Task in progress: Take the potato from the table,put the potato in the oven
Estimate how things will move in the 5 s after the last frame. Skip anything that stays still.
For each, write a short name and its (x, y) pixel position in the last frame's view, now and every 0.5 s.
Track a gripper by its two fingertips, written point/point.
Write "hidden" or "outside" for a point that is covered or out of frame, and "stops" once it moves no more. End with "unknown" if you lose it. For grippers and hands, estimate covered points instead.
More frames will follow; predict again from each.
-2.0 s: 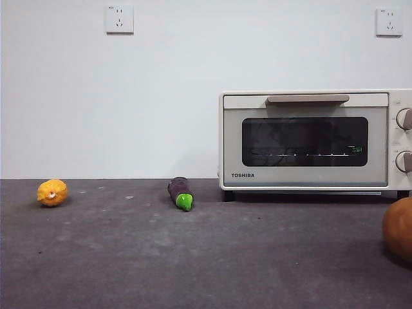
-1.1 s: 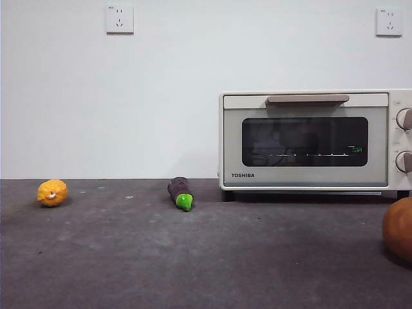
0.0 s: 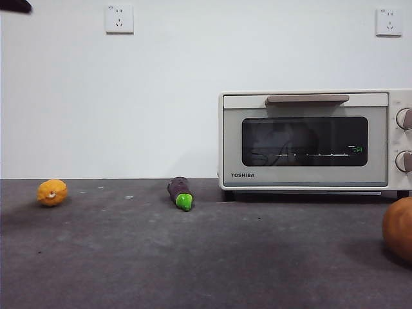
white oven door with glass window: (305, 140) (305, 140) (305, 140) (305, 140) (305, 140) (305, 140) (305, 140) (308, 140) (315, 147) (322, 158) (322, 160)
left gripper: (30, 12)/(32, 8) (94, 22)/(96, 19) (178, 17)/(180, 13) (250, 48)/(252, 45) (276, 71)/(278, 69) (285, 90)/(287, 88) (285, 95)/(288, 93) (294, 99)/(297, 96) (318, 124)/(321, 122) (333, 158)/(337, 155) (331, 161)/(335, 158)

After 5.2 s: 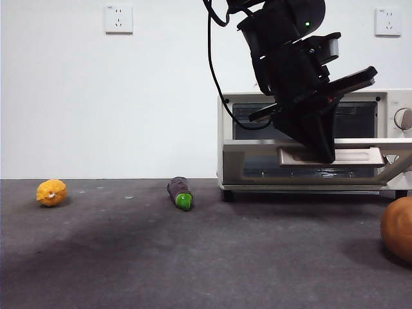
brown potato: (409, 230) (409, 230) (409, 230) (409, 230) (409, 230) (409, 230) (409, 230) (409, 230) (409, 229) (371, 190) (315, 132)
white oven door with glass window: (323, 160) (325, 168) (325, 185) (326, 193) stops
left gripper: (330, 162)/(334, 160) (336, 177)/(339, 175) (332, 189)/(335, 186) (327, 153)/(331, 151) outside outside outside outside outside outside outside
right gripper: outside outside outside outside outside outside outside (376, 176)/(411, 178) (375, 224)/(411, 227) (342, 186)/(382, 194) (291, 124)/(339, 139)

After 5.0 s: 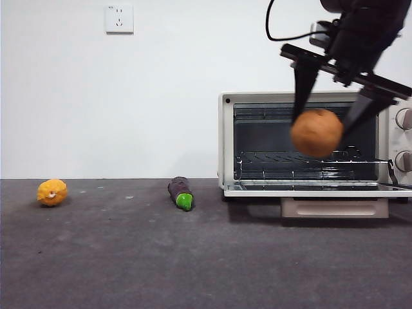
brown potato: (316, 133) (297, 119) (294, 139) (295, 140) (294, 141) stops
left gripper: outside outside outside outside outside outside outside outside outside (203, 162)/(206, 159) (215, 211)/(218, 209)
right gripper: (292, 125)/(340, 140) (278, 113)/(317, 126) (278, 133)/(314, 144) (279, 133)/(313, 145) (275, 133)/(320, 146) (277, 114)/(330, 129) (306, 57)/(360, 71) (327, 17)/(382, 30) outside outside outside

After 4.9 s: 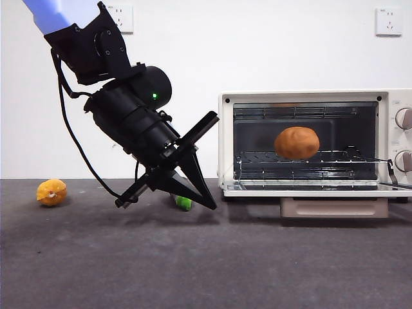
brown potato: (297, 143) (297, 143) (297, 142) (296, 139) (293, 138) (287, 139) stops
white oven door with glass window: (326, 192) (326, 192) (326, 187) (326, 177) (320, 163) (308, 144) (305, 140) stops
left gripper: (213, 209)/(216, 207) (224, 218)/(226, 216) (233, 207)/(235, 205) (235, 194)/(237, 191) (236, 164)/(238, 161) (240, 120)/(242, 117) (240, 54)/(241, 52) outside outside outside outside

